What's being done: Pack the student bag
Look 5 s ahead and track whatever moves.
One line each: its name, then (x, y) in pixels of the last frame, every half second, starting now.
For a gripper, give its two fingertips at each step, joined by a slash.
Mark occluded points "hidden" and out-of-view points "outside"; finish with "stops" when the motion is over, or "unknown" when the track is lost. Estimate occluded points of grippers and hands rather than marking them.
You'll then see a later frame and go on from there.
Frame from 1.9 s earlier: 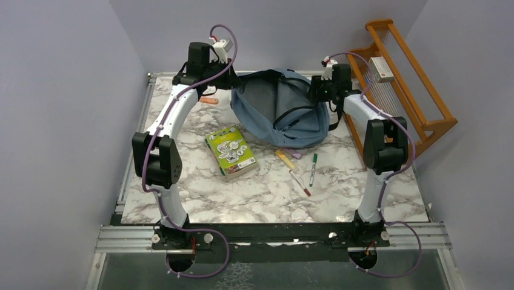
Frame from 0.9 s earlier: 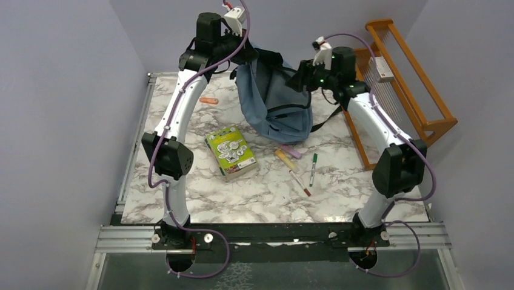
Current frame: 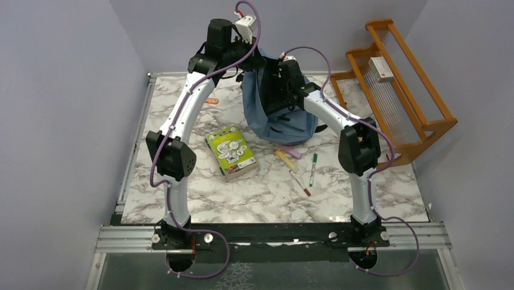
blue backpack: (279, 102) (275, 105) (280, 103) (283, 103) (284, 106) (285, 111) stops
robot's left gripper: (266, 62)/(266, 62) (239, 74)/(239, 74) (229, 90)/(229, 90) (222, 95)/(232, 94) (210, 116)/(225, 113) (209, 123)/(224, 119) (209, 126)/(224, 122) (205, 135)/(221, 129) (211, 155)/(224, 148) (216, 154)/(223, 151) (218, 152)/(221, 150)
robot's right gripper: (271, 94)/(284, 93) (285, 90)/(285, 90) (299, 80)/(299, 80) (296, 86)/(296, 86) (295, 90)/(296, 91) (292, 91)/(298, 92) (293, 85)/(299, 85) (279, 106)/(287, 104) (265, 156)/(276, 159) (257, 153)/(267, 158) (247, 154)/(256, 159)

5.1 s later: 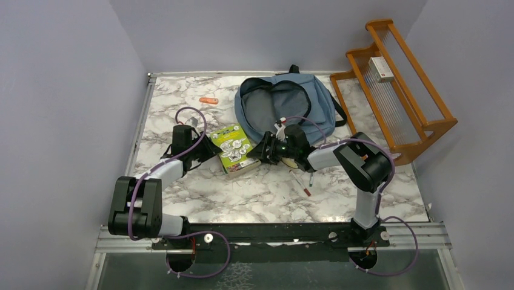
lime green book: (234, 148) (234, 147) (234, 147) (234, 145) (231, 141) (241, 140) (254, 142) (264, 145) (265, 147) (262, 141) (237, 114)
robot's left gripper: (218, 152)/(222, 150) (219, 151)/(222, 149) (219, 150)/(222, 149) (219, 150)/(222, 148) (205, 115)/(223, 111) (218, 101)/(234, 110) (243, 113)/(251, 129) (252, 138)/(254, 150) (256, 148)/(257, 153) (256, 143)/(257, 147) (230, 120)/(234, 121)
robot's right gripper: (247, 155)/(255, 159) (248, 156)/(254, 159) (245, 153)/(252, 155) (244, 154)/(247, 155) (245, 149)/(248, 149) (275, 133)/(277, 131) (282, 149)/(281, 145) (286, 144)/(285, 140) (288, 147)/(287, 142) (287, 143)/(289, 132) (294, 111)/(307, 103)

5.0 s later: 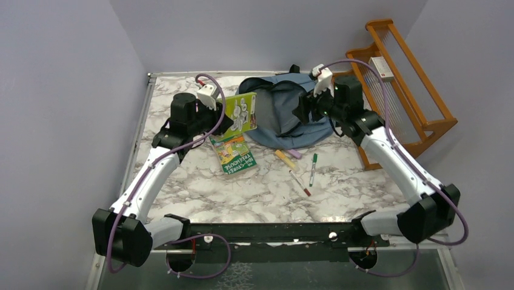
blue backpack: (285, 111) (285, 111) (285, 111) (286, 111) (286, 109) (284, 105) (282, 105) (282, 102) (281, 101) stops
lime green book: (237, 114) (222, 112) (224, 118) (227, 114) (233, 109) (247, 100) (258, 93) (268, 91) (277, 91) (284, 94) (286, 97)
robot's left gripper: (229, 120)/(233, 121) (217, 118)/(222, 119) (217, 123)/(222, 123) (218, 123)/(222, 123) (226, 114)/(231, 114) (240, 106)/(243, 105) (251, 99)/(253, 97) (263, 98)/(265, 95) (278, 94)/(280, 92) (285, 96)/(287, 94) (283, 102)/(291, 96)
robot's right gripper: (293, 111)/(307, 103) (271, 104)/(286, 97) (270, 114)/(285, 104) (279, 110)/(283, 107) (283, 106)/(283, 106) (287, 90)/(287, 90) (284, 92)/(284, 92) (282, 88)/(282, 88) (280, 85)/(280, 85) stops

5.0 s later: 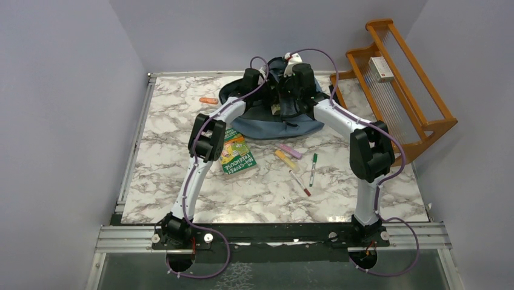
robot's left gripper: (281, 104)/(291, 96) (270, 105)/(284, 98) (249, 95)/(266, 90) (224, 100)/(242, 97) (208, 133)/(227, 128) (207, 142)/(226, 136) (206, 144)/(224, 137) (207, 152)/(225, 143) (212, 155)/(227, 147) (220, 151)/(225, 148) (222, 153)/(224, 152)
robot's right gripper: (276, 87)/(276, 87) (276, 88)/(276, 88) (276, 90)/(276, 90) (277, 96)/(284, 96) (276, 98)/(283, 98) (272, 98)/(279, 98) (271, 90)/(277, 89) (264, 109)/(271, 106) (271, 126)/(280, 124) (275, 148)/(284, 147) (264, 158)/(274, 159)

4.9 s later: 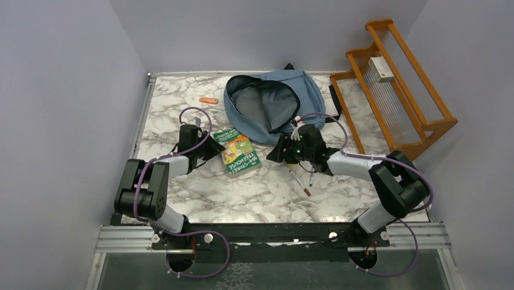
dark green Treehouse book: (237, 152) (238, 156) (238, 158) (238, 158) (241, 155) (258, 136) (260, 137) (262, 136) (264, 135) (267, 134) (253, 128)
robot's left gripper: (222, 151)/(225, 150) (222, 157)/(224, 156) (222, 158)/(224, 156) (223, 157)/(225, 156) (202, 136)/(218, 130) (213, 111)/(230, 118) (243, 112)/(252, 127) (252, 122)/(257, 136) (256, 129)/(258, 137) (259, 130)/(261, 134) (248, 126)/(251, 128)
robot's right gripper: (267, 157)/(276, 158) (253, 156)/(263, 158) (247, 159)/(256, 163) (248, 164)/(250, 165) (250, 164)/(253, 164) (279, 138)/(280, 135) (279, 134)/(278, 130) (281, 137)/(280, 134) (283, 132)/(282, 128) (288, 130)/(287, 126) (292, 120)/(297, 107)

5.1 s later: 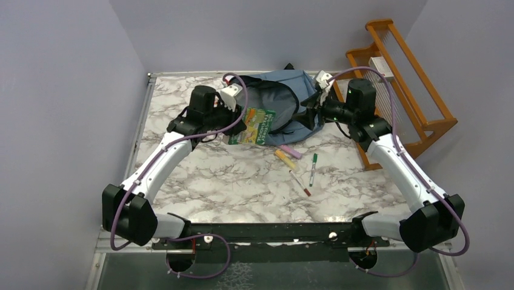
dark green Treehouse book: (251, 127) (223, 118) (210, 120) (206, 121) (207, 122) (209, 123) (233, 115) (249, 107) (252, 101) (257, 99) (263, 101)
robot's left gripper: (243, 124)/(246, 126) (216, 118)/(221, 119) (204, 121)/(209, 121) (202, 125)/(207, 125) (202, 125)/(207, 125) (205, 125)/(210, 125) (226, 111)/(230, 111) (243, 107)/(245, 106) (246, 97)/(248, 95) (247, 100)/(249, 98) (257, 102)/(259, 99)
robot's right gripper: (293, 115)/(300, 104) (279, 104)/(290, 98) (252, 108)/(266, 99) (260, 109)/(272, 97) (263, 110)/(272, 101) (269, 105)/(270, 104) (278, 91)/(278, 91) (277, 95)/(277, 95) (278, 93)/(278, 93) stops

